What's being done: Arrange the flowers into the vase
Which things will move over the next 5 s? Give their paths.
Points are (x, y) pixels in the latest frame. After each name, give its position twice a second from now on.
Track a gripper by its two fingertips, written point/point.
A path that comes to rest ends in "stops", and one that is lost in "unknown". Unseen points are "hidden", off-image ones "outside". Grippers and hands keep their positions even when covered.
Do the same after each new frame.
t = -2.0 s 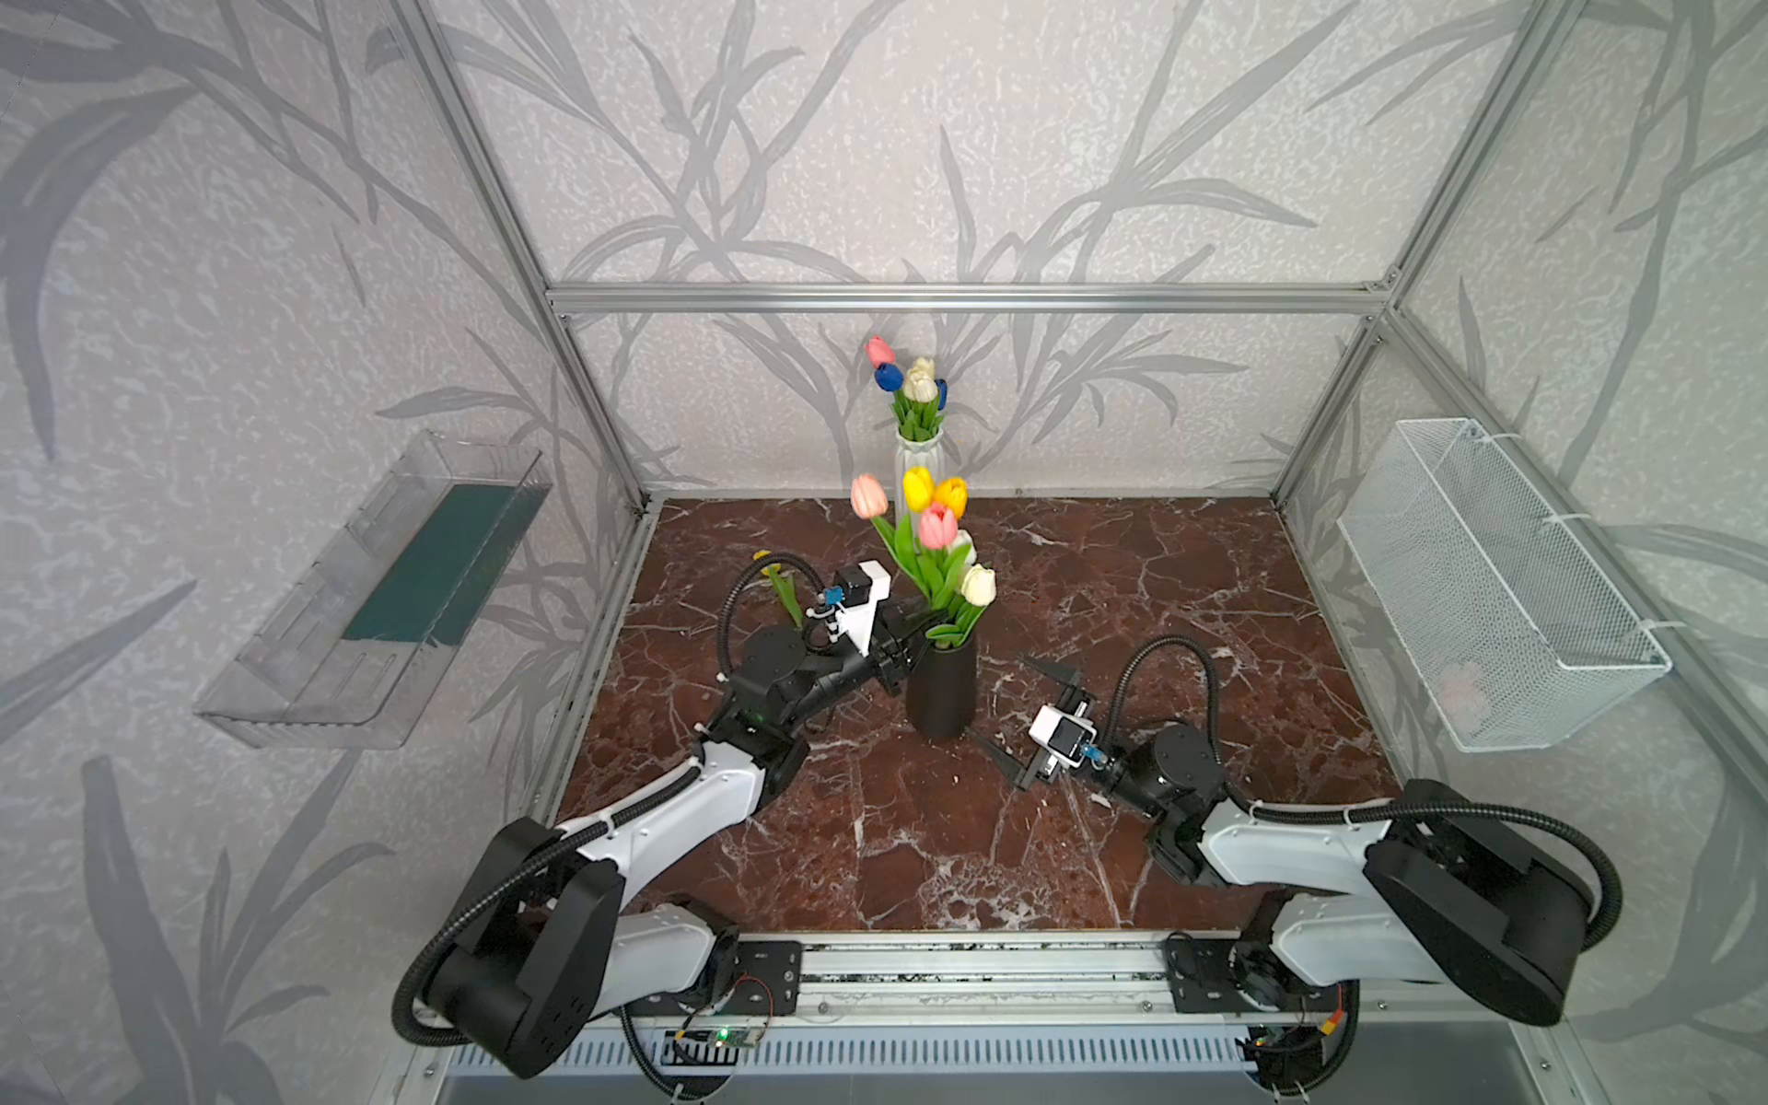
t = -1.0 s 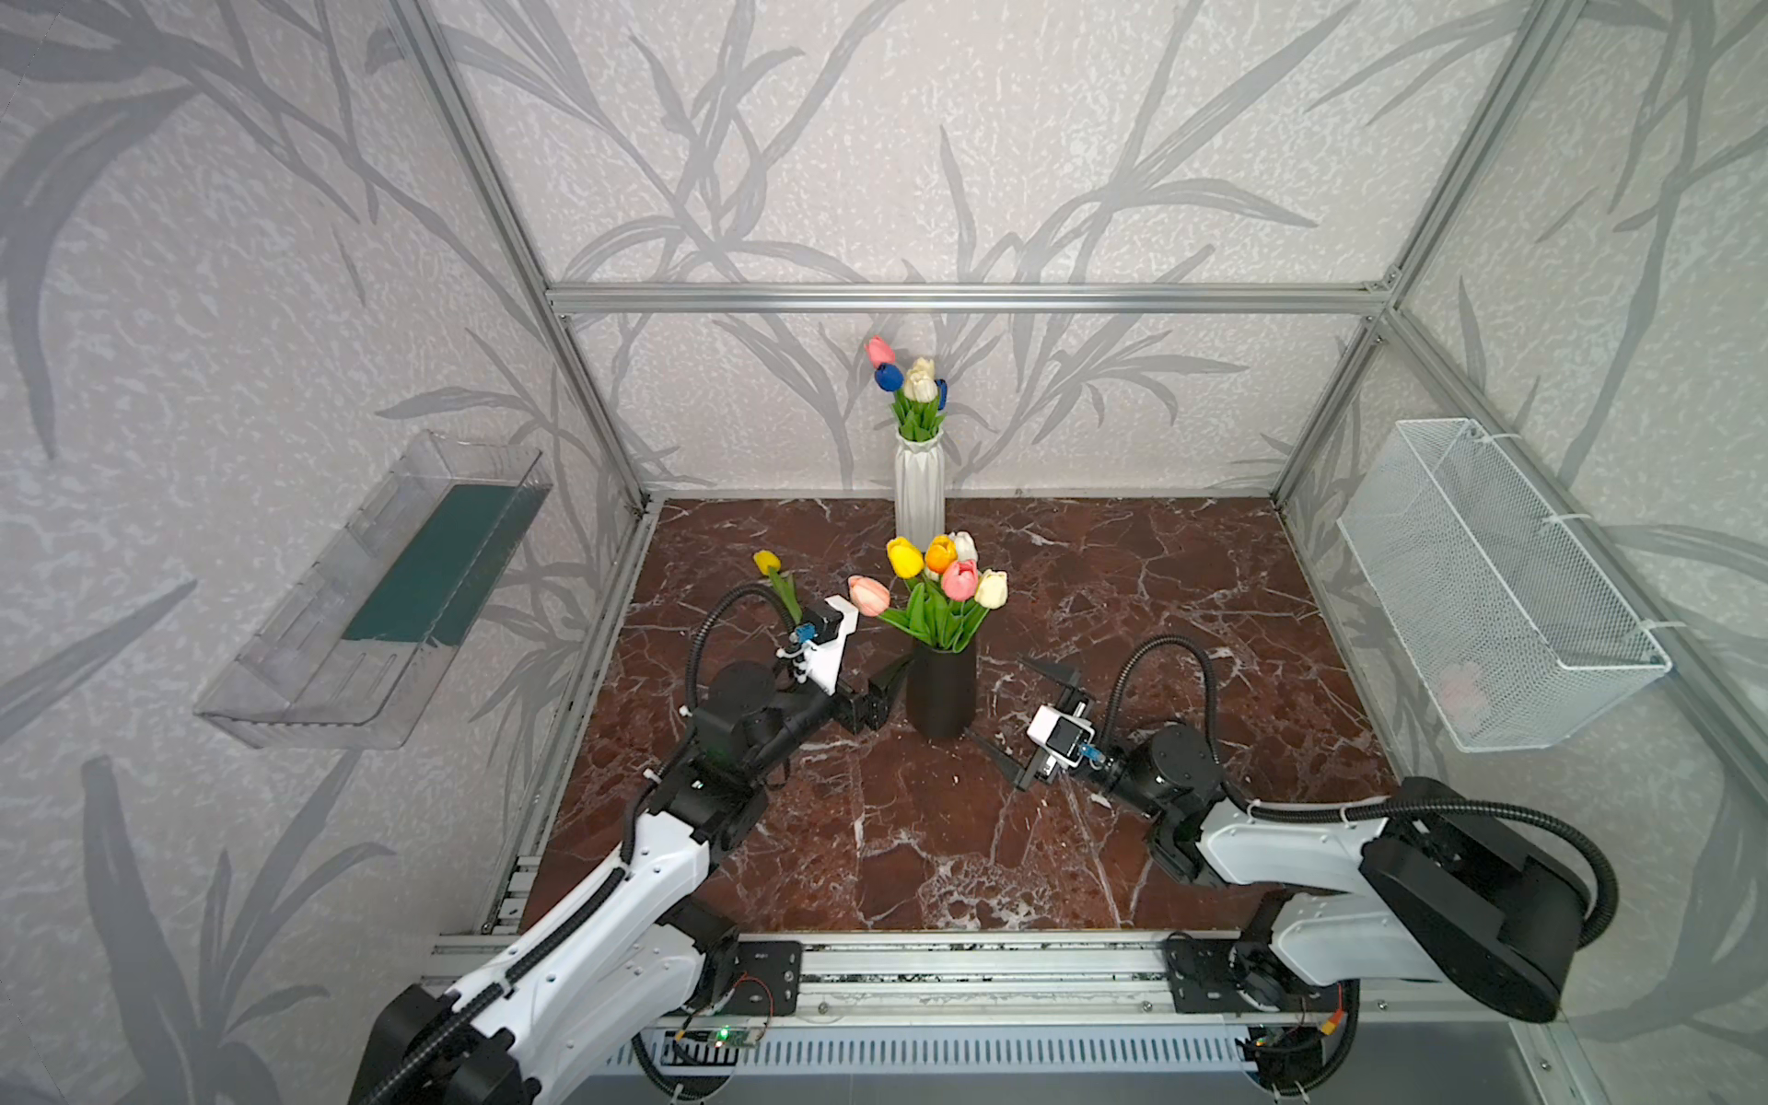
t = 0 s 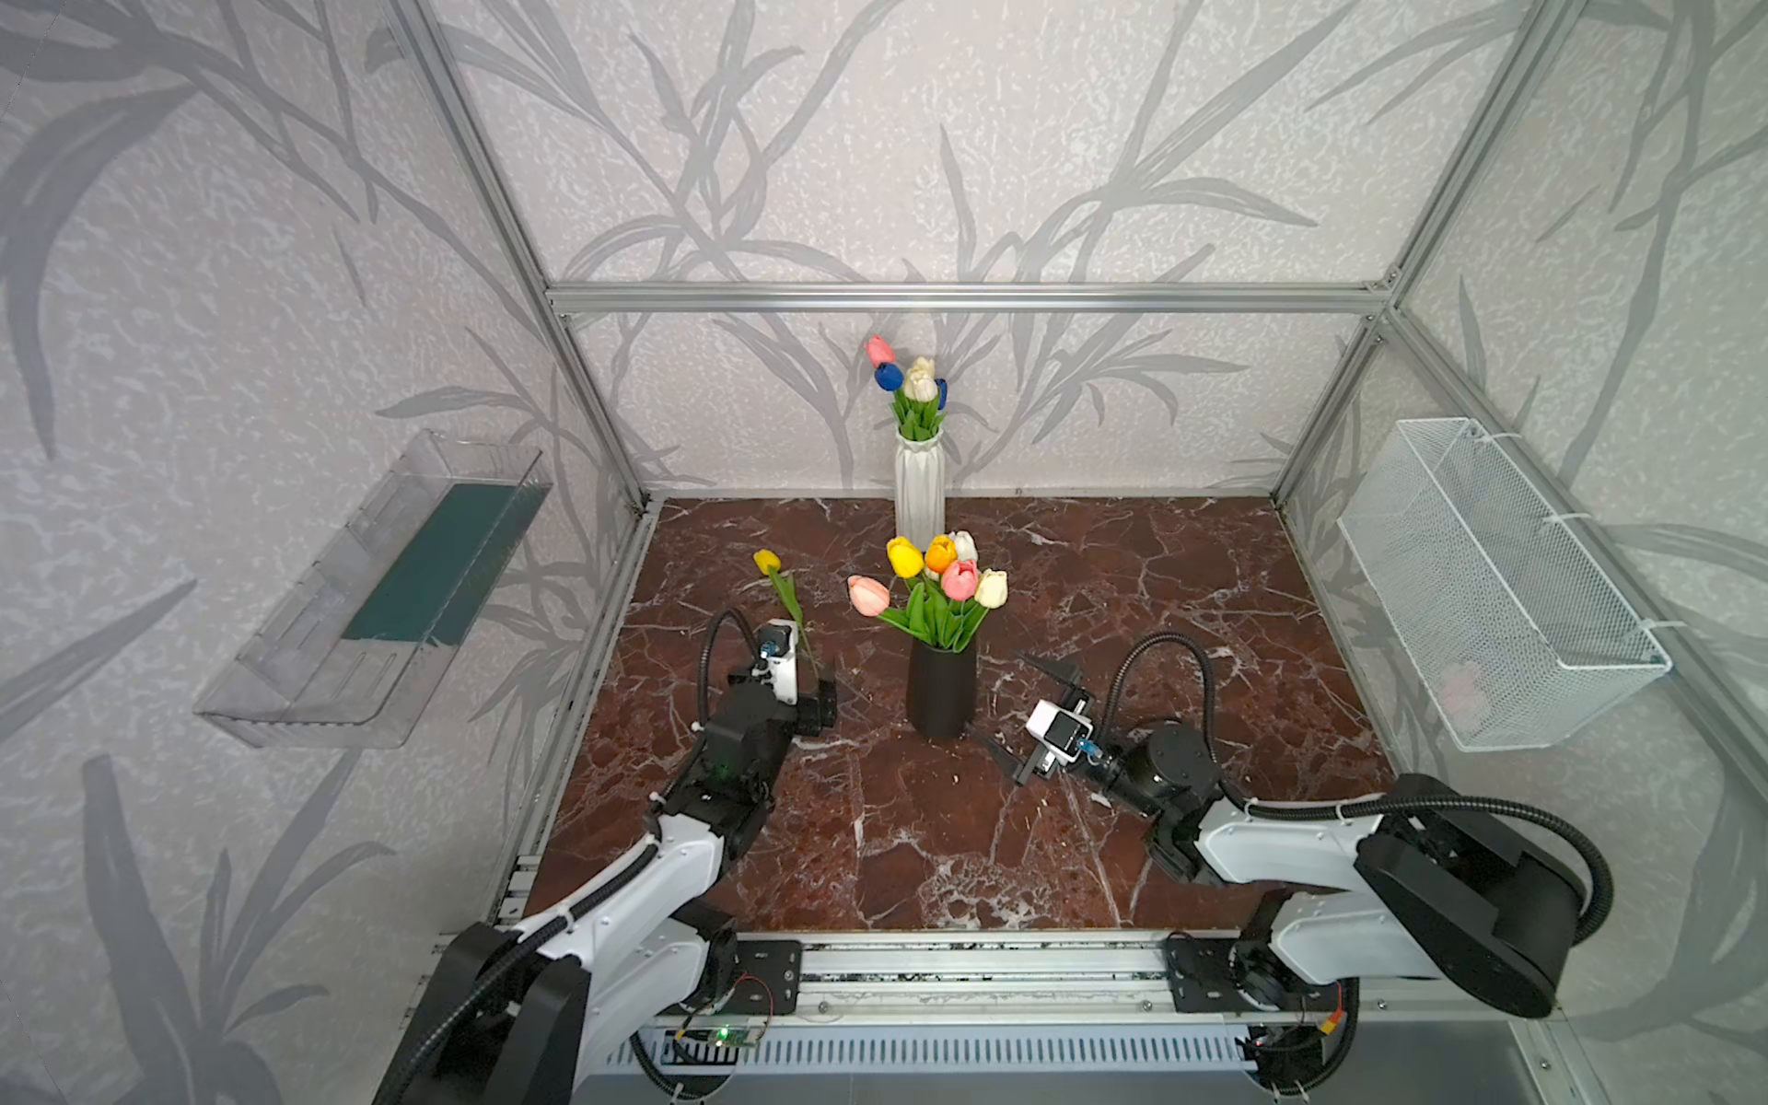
single yellow tulip: (790, 608) (790, 608) (793, 608) (798, 608) (759, 533) (790, 566) (931, 544) (934, 503) (934, 494) (934, 508) (937, 547)
robot's left gripper: (774, 652)/(831, 659) (768, 608)/(808, 599) (792, 649)/(816, 645) (807, 635)/(807, 635) (768, 569)/(768, 569) (821, 625)/(821, 625) (933, 608)/(933, 608) (943, 562)/(943, 562) (943, 552)/(943, 552) (942, 564)/(942, 564) (942, 597)/(942, 597)

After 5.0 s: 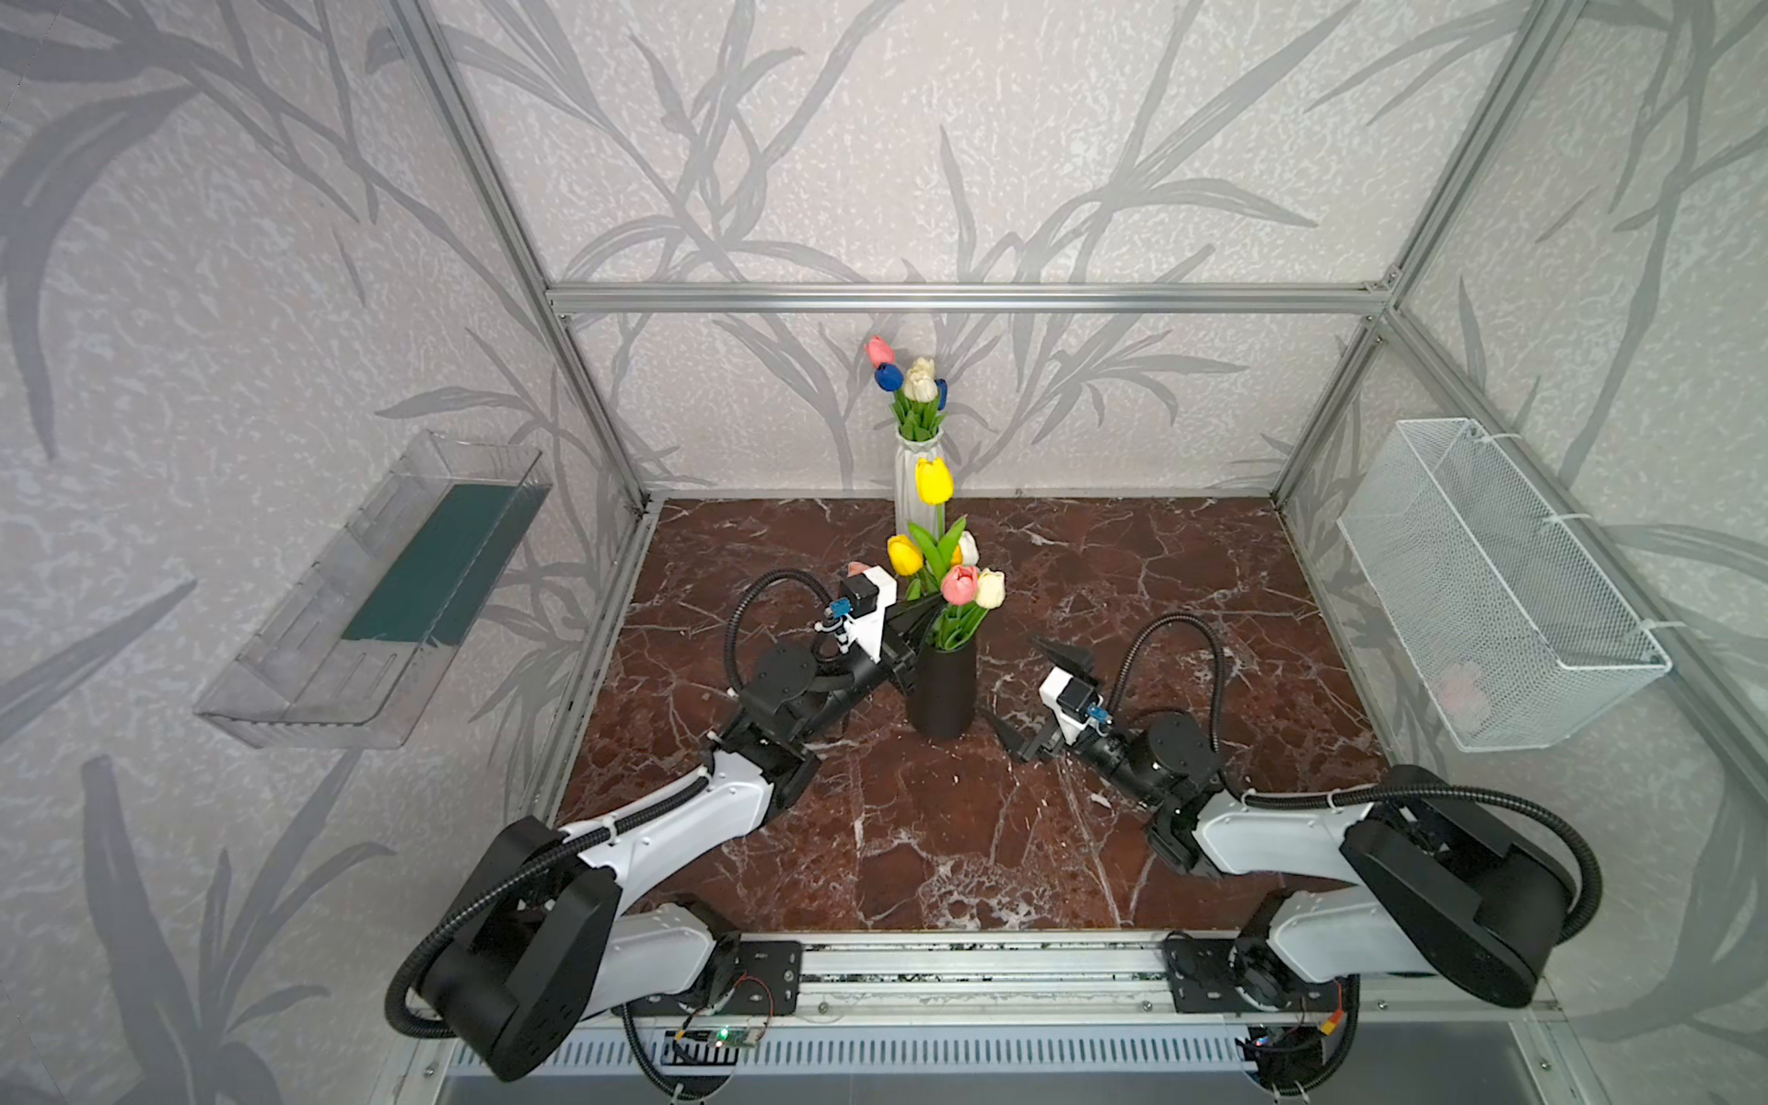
multicolored tulip bouquet: (937, 602) (939, 602) (939, 602) (960, 556) (982, 510) (1003, 464) (1010, 444) (1017, 428) stops
single yellow tulip: (937, 547) (928, 594) (928, 594) (952, 549) (976, 504) (1000, 459) (1006, 437) (1011, 420) stops
black vase: (942, 688) (942, 688) (942, 688) (962, 645) (983, 601) (1003, 558) (1009, 533) (1014, 514) stops
robot's left gripper: (942, 597)/(942, 597) (920, 607)/(939, 625) (872, 628)/(906, 662) (866, 668)/(906, 705) (863, 660)/(906, 694) (859, 652)/(903, 687) (853, 651)/(899, 684) (842, 647)/(891, 676) (795, 624)/(852, 637) (697, 637)/(766, 627) (685, 665)/(756, 651)
robot's right gripper: (978, 700)/(1024, 637) (971, 706)/(1016, 643) (938, 661)/(980, 606) (913, 667)/(943, 620) (921, 651)/(949, 606) (977, 531)/(1012, 504) (990, 487)/(1027, 464) (994, 491)/(1037, 465) (1029, 527)/(1080, 501) (1063, 619)/(1134, 601) (1127, 669)/(1195, 657)

